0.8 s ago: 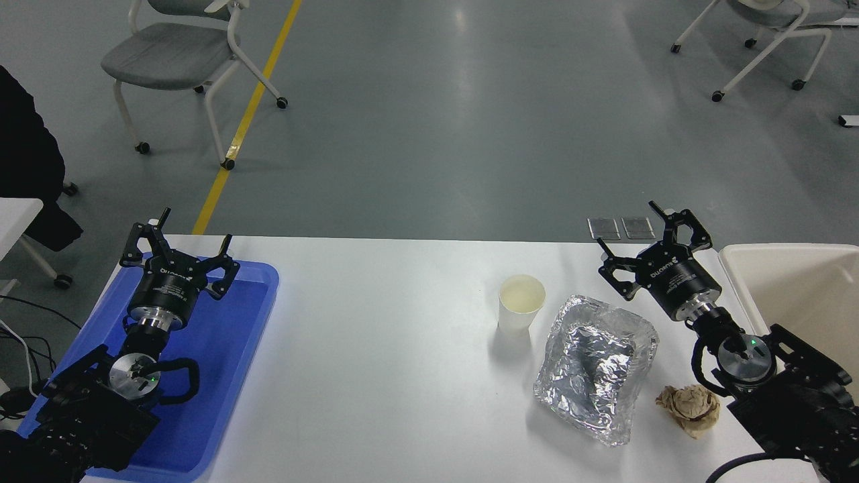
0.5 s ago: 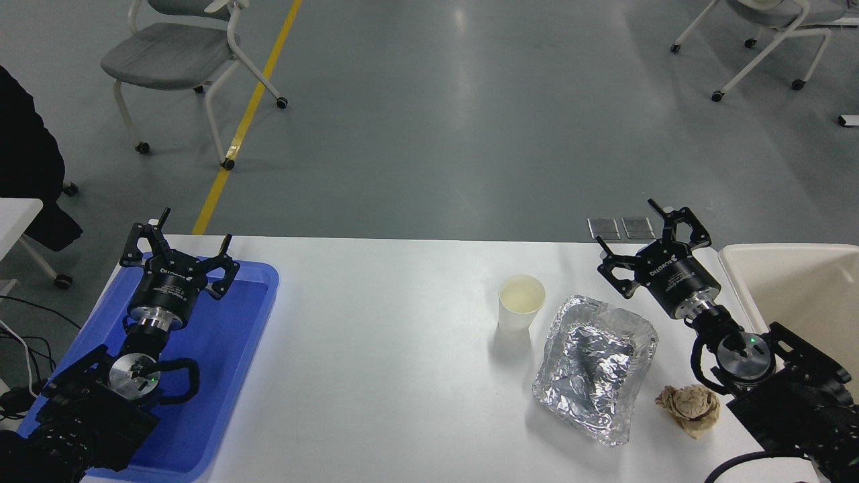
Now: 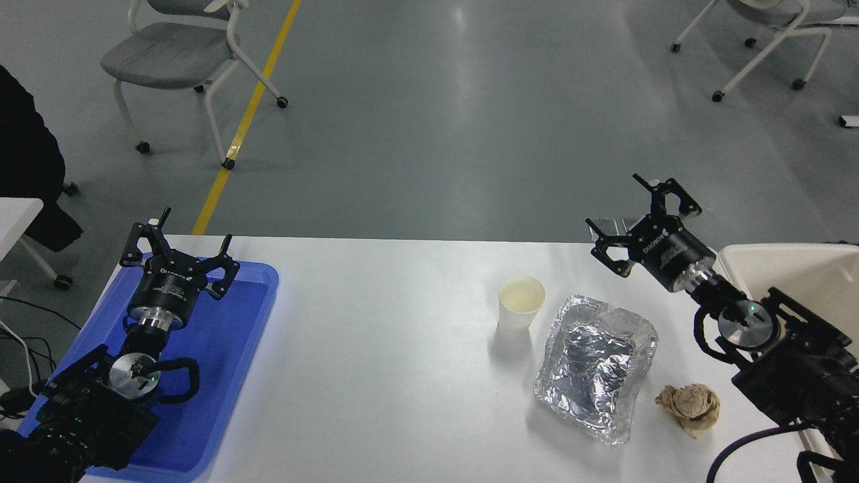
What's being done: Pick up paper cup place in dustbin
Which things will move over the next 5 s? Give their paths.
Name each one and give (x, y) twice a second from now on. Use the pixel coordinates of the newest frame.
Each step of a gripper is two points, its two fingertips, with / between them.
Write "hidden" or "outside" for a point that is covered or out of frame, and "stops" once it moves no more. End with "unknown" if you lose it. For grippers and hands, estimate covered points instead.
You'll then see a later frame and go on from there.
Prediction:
white paper cup: (521, 303) (521, 303) (521, 303) (521, 303) (521, 303) (521, 303) (521, 303) (521, 303) (521, 303) (524, 304) (550, 265)
robot's right gripper: (625, 173)/(585, 216) (571, 133)/(563, 190) (540, 237)/(585, 261) (584, 285)/(645, 278) (575, 279)/(644, 276) (550, 254)/(616, 250) (524, 262)/(577, 258) (524, 283)/(573, 282) (526, 301)/(553, 301) (546, 302)/(546, 302) (560, 279)/(560, 279)

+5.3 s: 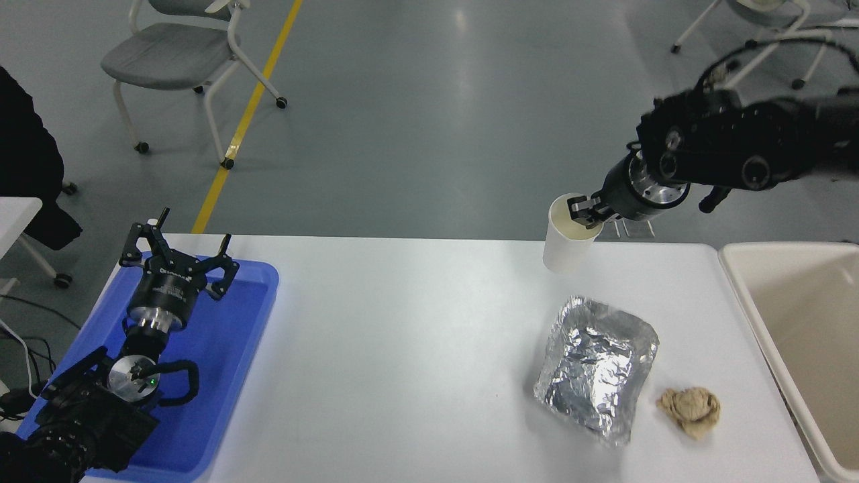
white paper cup: (570, 232) (624, 192) (751, 192) (856, 259) (831, 353) (816, 362) hidden hidden hidden hidden hidden
robot's right gripper: (593, 224)/(593, 224) (638, 175)/(638, 175) (828, 167)/(828, 167) outside outside (817, 356)/outside (805, 310)/outside (757, 228)/(823, 236) (659, 233)/(724, 227) (634, 272)/(707, 269) (650, 281)/(728, 282)

